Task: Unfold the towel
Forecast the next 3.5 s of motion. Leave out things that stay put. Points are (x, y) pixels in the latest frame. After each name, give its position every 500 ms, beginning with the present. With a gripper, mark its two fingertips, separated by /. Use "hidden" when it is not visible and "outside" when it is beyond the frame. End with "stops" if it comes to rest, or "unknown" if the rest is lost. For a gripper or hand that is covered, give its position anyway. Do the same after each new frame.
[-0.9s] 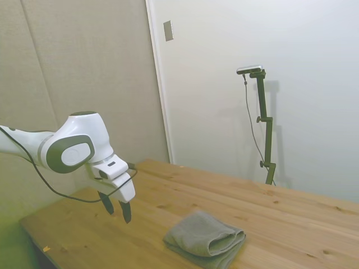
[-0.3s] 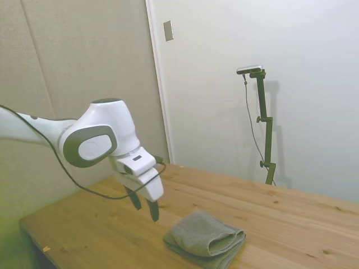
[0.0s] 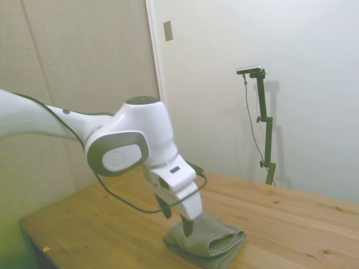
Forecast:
gray-green towel: (205, 240) (205, 240) (205, 240) (205, 240) (204, 240) (198, 235) (189, 230) (182, 229)
gripper: (189, 234)/(171, 217) (227, 261)/(205, 236) (219, 256)/(199, 232) (216, 254)/(200, 235) (211, 246)/(204, 238) (182, 209)/(181, 209) (151, 199)/(151, 199) (139, 202)/(139, 202)

